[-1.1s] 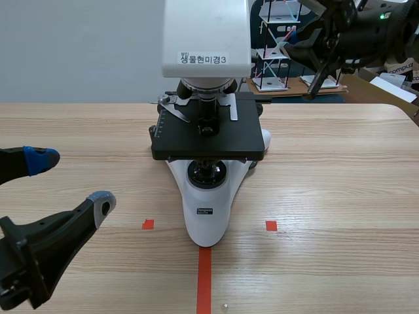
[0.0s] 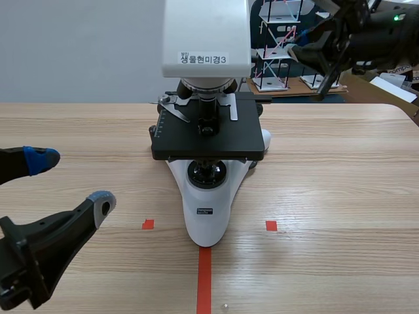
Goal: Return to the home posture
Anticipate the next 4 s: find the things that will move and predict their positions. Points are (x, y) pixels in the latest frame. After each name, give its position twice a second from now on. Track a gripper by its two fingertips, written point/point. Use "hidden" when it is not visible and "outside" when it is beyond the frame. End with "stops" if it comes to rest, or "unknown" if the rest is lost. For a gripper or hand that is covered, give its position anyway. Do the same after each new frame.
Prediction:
robot's right gripper: (296, 46)/(298, 43) (333, 87)/(380, 50) (390, 117)/outside (373, 158)/outside (364, 178)/outside (346, 192)/(410, 154) stops

